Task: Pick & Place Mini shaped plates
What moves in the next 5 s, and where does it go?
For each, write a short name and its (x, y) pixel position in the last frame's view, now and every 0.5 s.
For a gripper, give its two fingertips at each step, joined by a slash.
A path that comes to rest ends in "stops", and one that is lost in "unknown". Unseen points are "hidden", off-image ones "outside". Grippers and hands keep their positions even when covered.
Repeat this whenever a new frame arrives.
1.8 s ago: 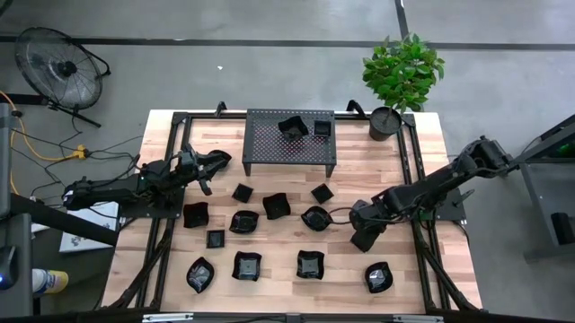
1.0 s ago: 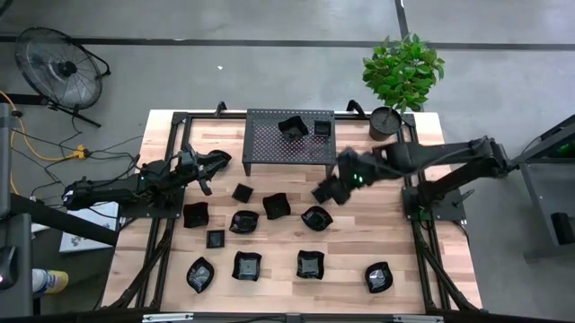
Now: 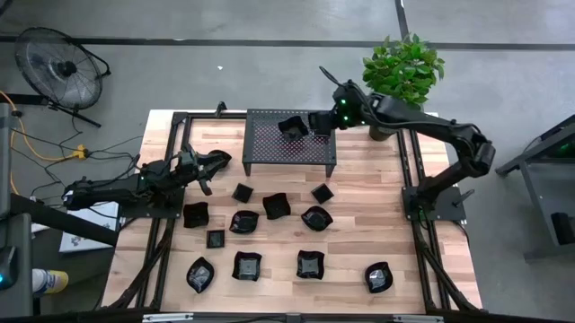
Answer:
robot's right gripper: (324, 120)/(324, 120) (329, 122)/(330, 122) (329, 123)/(329, 123) (325, 123)/(326, 123) (327, 124)/(328, 124) (327, 125)/(328, 125) (325, 125)/(329, 125) (322, 131)/(326, 130) (323, 148)/(326, 146) (334, 173)/(336, 169) (341, 196)/(341, 191)

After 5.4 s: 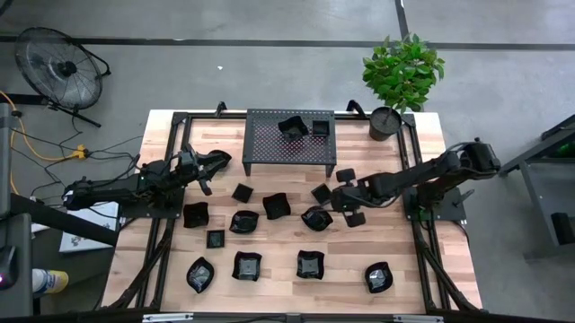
robot's right gripper: (339, 201)/(338, 197) (330, 202)/(329, 197) (329, 201)/(327, 197) (328, 202)/(326, 198) (328, 202)/(326, 198) (327, 201)/(325, 197) (327, 199)/(326, 195) (327, 198)/(327, 198) stops

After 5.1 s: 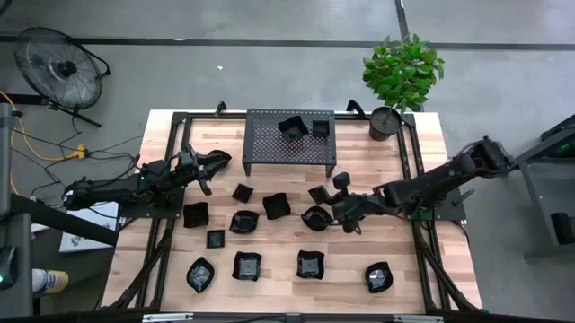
small black square plate: (319, 195) (317, 175) (321, 144) (320, 128) stops
robot's right gripper: (324, 201)/(324, 201) (319, 187)/(319, 187) (325, 151)/(325, 151) (328, 131)/(328, 131) (323, 130)/(323, 130) (322, 131)/(322, 131) (324, 132)/(324, 132) (323, 132)/(323, 132) (322, 133)/(322, 130) (323, 132)/(323, 128) (327, 138)/(329, 133)

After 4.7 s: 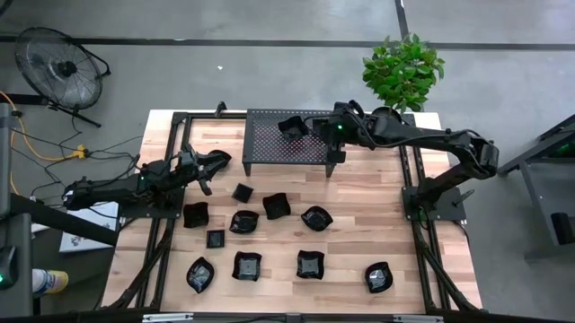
robot's right gripper: (324, 134)/(324, 130) (333, 152)/(335, 148) (347, 193)/(348, 189) (352, 217)/(354, 213) (365, 250)/(368, 247) (380, 272)/(384, 270) (388, 276)/(395, 273) (386, 278)/(393, 273) (384, 273)/(391, 268) (386, 270)/(393, 265) (386, 275)/(392, 271)

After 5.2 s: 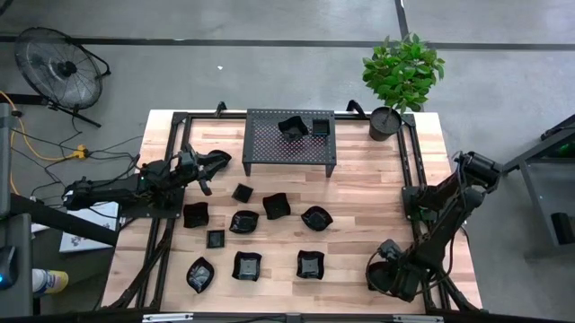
black wavy-edged plate: (378, 277) (378, 277) (379, 280) (374, 274) (366, 265) (359, 258) (353, 250) (351, 247) (342, 236) (322, 217) (299, 204)
robot's left gripper: (222, 156)/(225, 161) (222, 156)/(225, 161) (222, 156)/(225, 161) (222, 156)/(225, 161) (222, 156)/(225, 161) (222, 156)/(225, 161) (222, 156)/(225, 161) (222, 155)/(225, 161) (226, 167)/(227, 174) (231, 174)/(232, 182) (232, 169)/(233, 176)
robot's right gripper: (386, 277)/(392, 273) (387, 275)/(390, 273) (389, 274)/(389, 274) (386, 267)/(386, 267) (369, 249)/(369, 249) (364, 243)/(364, 243) (361, 240)/(361, 240) (359, 236)/(359, 236) (352, 228)/(352, 228) (331, 207)/(331, 207) (305, 196)/(305, 196)

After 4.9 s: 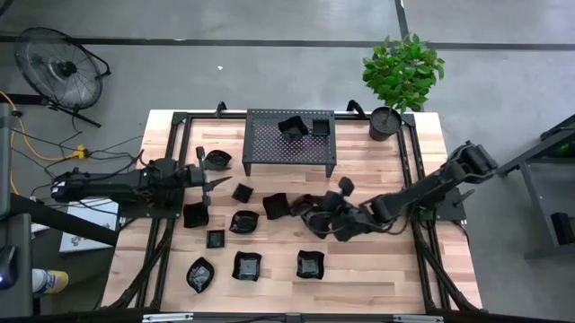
black wavy-edged plate: (303, 205) (283, 197) (281, 190) (278, 183) (275, 179) (273, 179) (271, 179) (269, 181) (267, 176) (263, 160) (259, 144)
robot's left gripper: (231, 168)/(232, 176) (234, 175)/(236, 183) (244, 183)/(248, 190) (259, 177)/(263, 184) (262, 175)/(266, 182) (261, 174)/(266, 180) (261, 174)/(265, 180) (262, 176)/(263, 176) (264, 179)/(264, 179) (261, 161)/(261, 161) (252, 137)/(252, 137)
robot's right gripper: (310, 198)/(310, 198) (293, 190)/(293, 190) (294, 178)/(294, 178) (290, 179)/(290, 179) (288, 176)/(288, 176) (286, 176)/(286, 176) (283, 177)/(283, 177) (282, 177)/(282, 177) (275, 183)/(280, 177) (291, 176)/(302, 166) (295, 184)/(306, 174)

